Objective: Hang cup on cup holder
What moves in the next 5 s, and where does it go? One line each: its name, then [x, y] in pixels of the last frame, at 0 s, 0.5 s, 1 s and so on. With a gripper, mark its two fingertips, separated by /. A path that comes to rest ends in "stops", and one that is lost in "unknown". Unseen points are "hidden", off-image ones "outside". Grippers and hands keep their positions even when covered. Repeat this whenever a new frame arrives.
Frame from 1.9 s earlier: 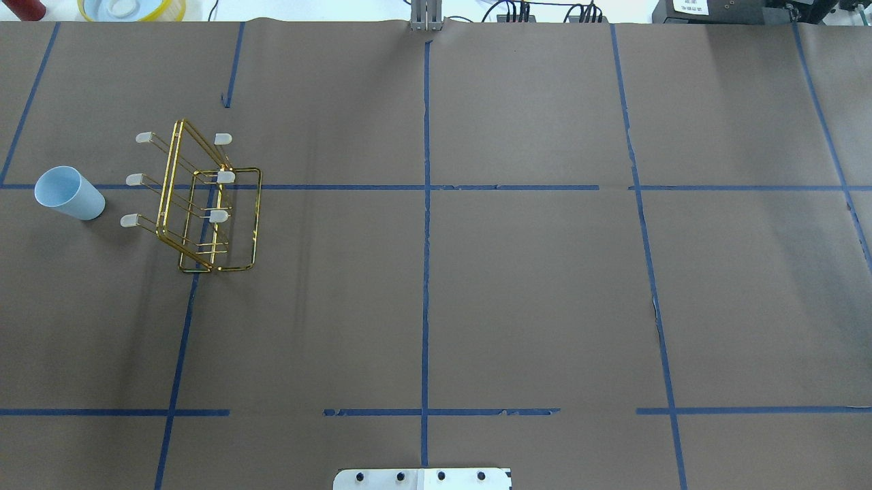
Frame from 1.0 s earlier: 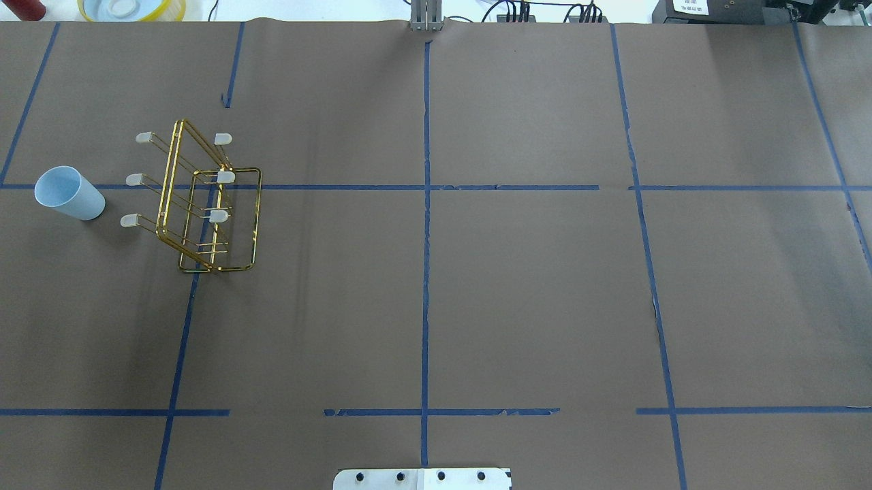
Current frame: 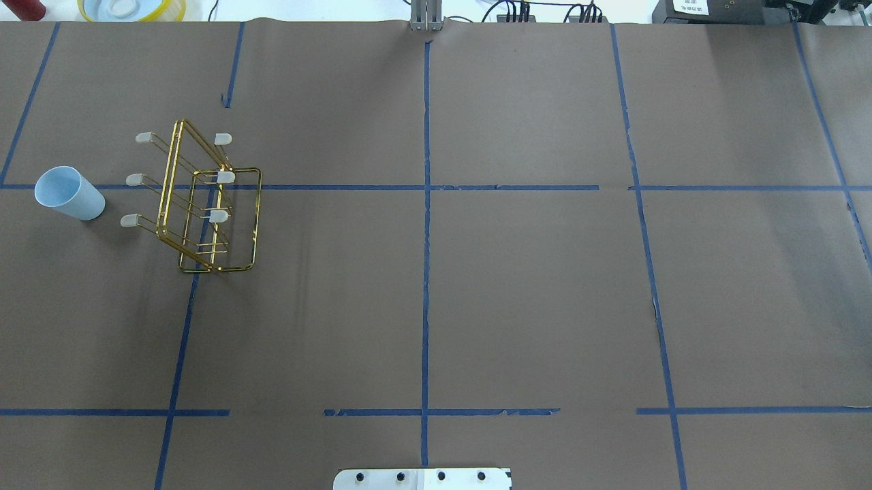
robot's left gripper: outside outside/[17, 157] outside/[35, 187] [6, 209]/[61, 198] [4, 206]/[55, 190] [6, 200]/[57, 184] [23, 202]/[73, 186] [41, 200]/[90, 184] [46, 204]/[94, 188] [57, 201]/[105, 185] [58, 202]/[106, 187]

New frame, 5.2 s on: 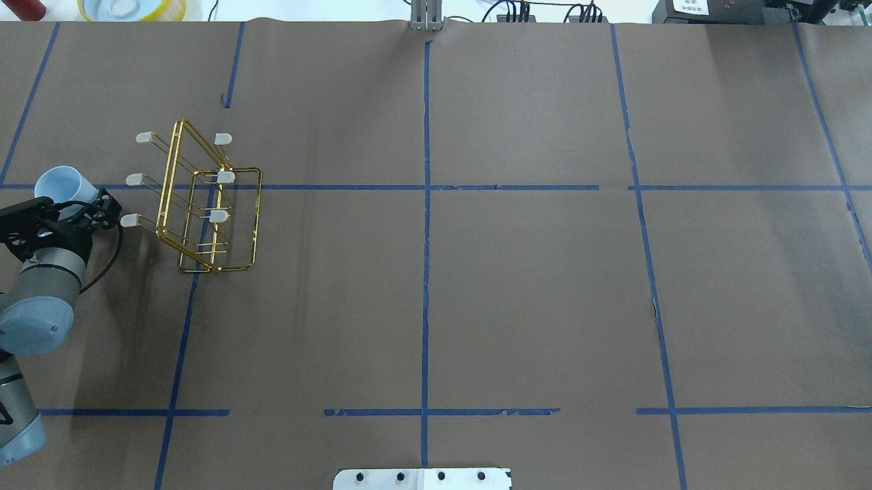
light blue cup: [69, 193] [68, 193] [67, 192] [65, 190] [57, 180] [36, 159] [21, 148] [13, 138] [7, 125] [5, 119] [4, 116]
robot's left gripper: [58, 204]/[106, 189] [54, 205]/[102, 190] [53, 204]/[101, 189] [55, 201]/[101, 186] [56, 188]/[90, 176] [37, 162]/[72, 151] [17, 156]/[45, 143] [13, 140]/[10, 116] [12, 129]/outside [21, 127]/outside [25, 124]/outside

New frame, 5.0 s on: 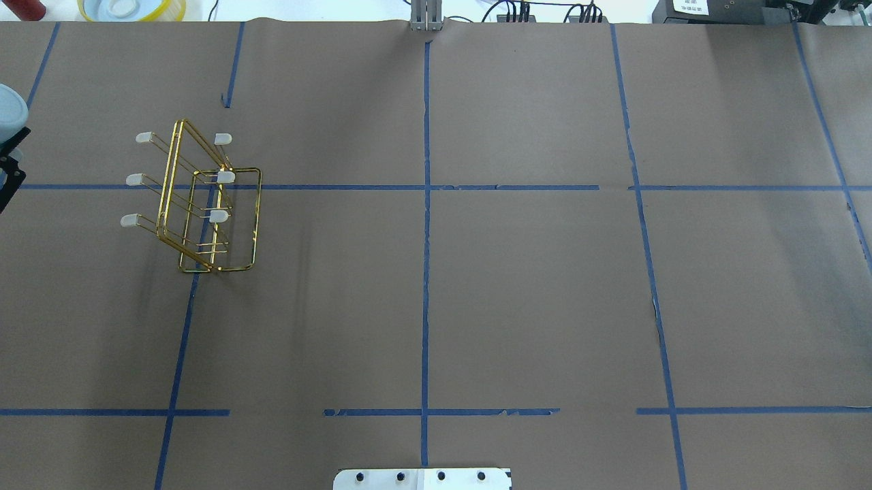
light blue cup: [4, 116] [5, 121] [13, 146] [31, 171] [55, 185] [88, 196] [104, 201] [109, 205] [113, 209] [129, 216] [149, 230]
robot's left gripper: [25, 124]/outside [32, 127]/outside [39, 146]/outside [66, 164]/[11, 151] [90, 174]/[37, 167] [120, 184]/[70, 178] [136, 190]/[87, 184] [141, 192]/[93, 186] [145, 197]/[97, 191] [145, 198]/[98, 192] [152, 205]/[86, 195]

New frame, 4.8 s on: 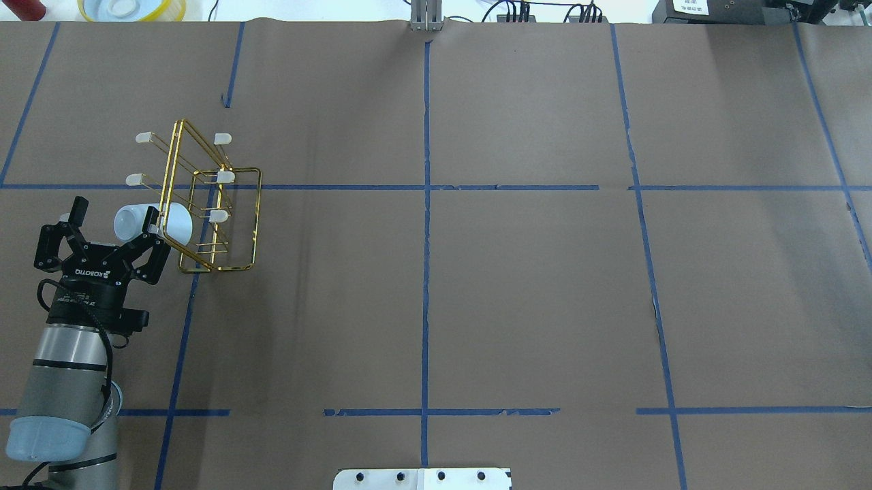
robot's left gripper: [153, 204]/[87, 195] [148, 202]/[80, 192] [125, 201]/[51, 181] [129, 193]/[55, 157] [109, 153]/[37, 109] [65, 109]/[0, 59] [12, 100]/outside outside outside outside outside

